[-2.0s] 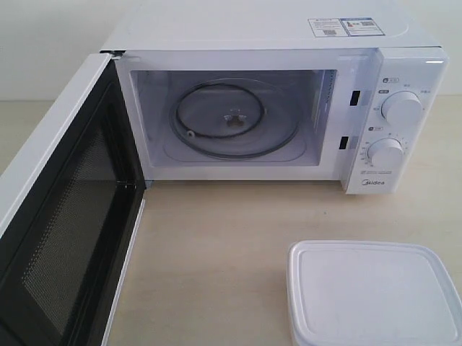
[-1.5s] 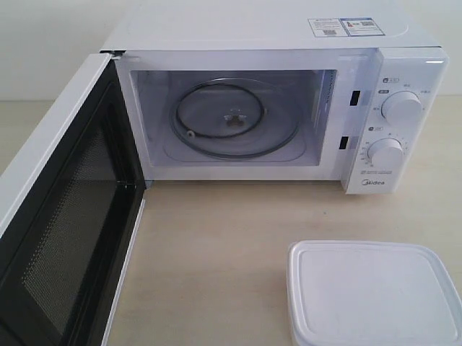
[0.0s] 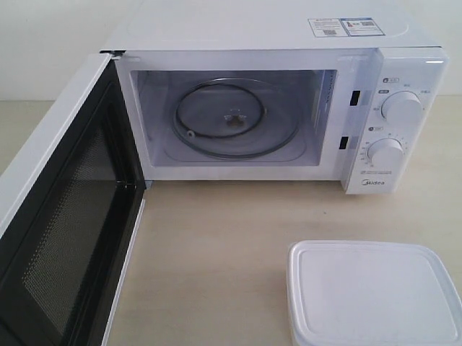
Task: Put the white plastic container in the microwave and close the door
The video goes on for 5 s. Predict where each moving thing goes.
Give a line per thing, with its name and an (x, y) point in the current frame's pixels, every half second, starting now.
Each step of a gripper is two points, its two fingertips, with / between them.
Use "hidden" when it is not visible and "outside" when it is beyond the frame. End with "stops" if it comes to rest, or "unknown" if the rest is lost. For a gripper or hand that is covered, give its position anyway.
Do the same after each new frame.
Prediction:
robot's right gripper: outside outside (364, 293)/(364, 293) (336, 344)/(336, 344) outside outside (303, 321)/(303, 321) (346, 238)/(346, 238) (339, 322)/(339, 322) outside outside

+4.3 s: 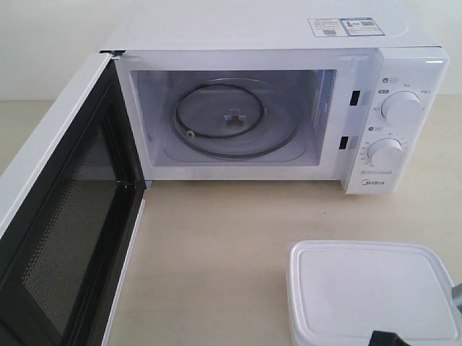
white plastic container: (375, 296) (375, 296) (376, 279) (374, 269) (374, 267) (374, 267) (369, 261) (363, 253) stops
robot's right gripper: outside outside (388, 333)/(388, 333) (423, 297)/(423, 297) (447, 279)/(447, 279) (444, 308)/(444, 308) (458, 298)/(458, 298) (420, 246)/(420, 246) (431, 270)/(431, 271) (387, 285)/(387, 285) (396, 235)/(396, 235)

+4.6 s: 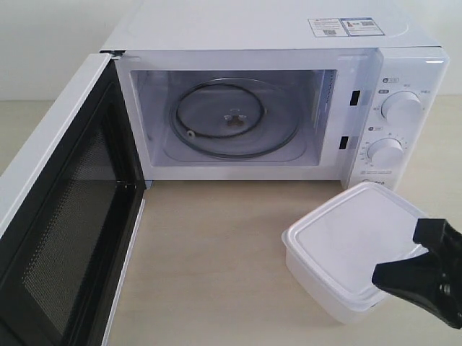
robot's right gripper: (379, 276)/(379, 277) (400, 234)/(400, 234) (418, 250)/(418, 250) (421, 287)/(421, 287) (435, 282)/(435, 282) (431, 276)/(443, 307) (419, 252)/(428, 284) (418, 247)/(431, 276) (400, 242)/(415, 270) (399, 252)/(415, 280) (401, 257)/(406, 266)

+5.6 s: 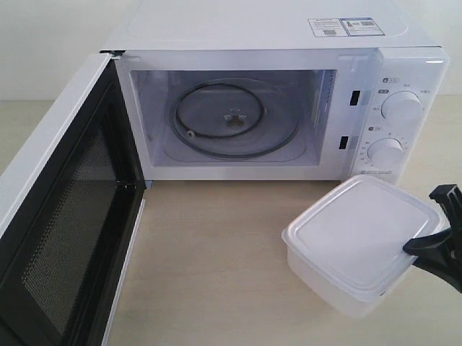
white plastic container: (362, 244) (357, 239) (353, 234) (340, 242) (329, 243) (328, 239) (320, 240) (286, 226) (230, 206) (214, 176) (209, 154)
robot's right gripper: (411, 243)/(417, 252) (419, 226)/(422, 234) (428, 223)/(430, 231) (418, 253)/(420, 261) (388, 271)/(390, 278) (407, 248)/(409, 256) (390, 261)/(391, 269) (346, 252)/(348, 260) (272, 228)/(275, 236) (250, 186)/(252, 193) (237, 162)/(239, 169)

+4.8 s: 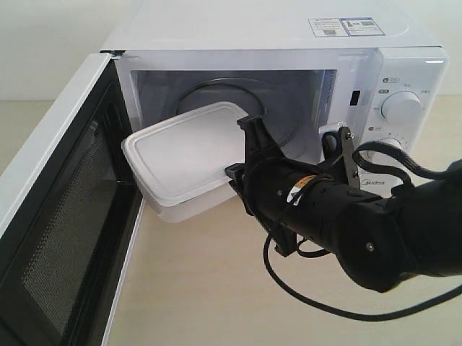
white plastic container: (200, 161) (223, 145) (228, 127) (221, 118) (223, 113) (230, 112) (233, 116) (235, 120) stops
robot's right gripper: (232, 169)/(234, 176) (249, 157)/(251, 164) (260, 135)/(261, 142) (248, 141)/(250, 148) (235, 126)/(237, 132) (259, 113)/(260, 119) (250, 116)/(253, 136) (222, 121)/(232, 149) (204, 134)/(224, 154) (197, 180)/(216, 183) (209, 156)/(211, 156)

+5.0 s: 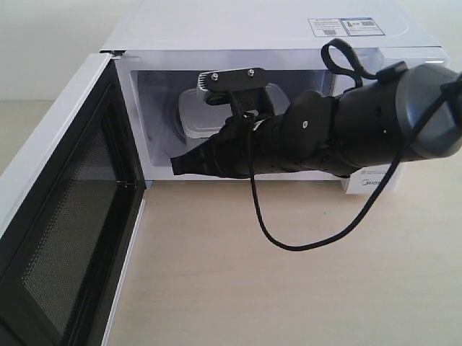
white plastic container: (235, 121) (236, 120) (236, 118) (237, 114) stops
robot's right gripper: (209, 156)/(211, 156) (220, 146)/(220, 146) (230, 135)/(230, 135) (238, 132)/(238, 132) (237, 126)/(237, 126) (211, 136)/(211, 136) (219, 175)/(219, 175) (199, 260)/(199, 260) (199, 284)/(199, 283) (225, 256)/(225, 256) outside

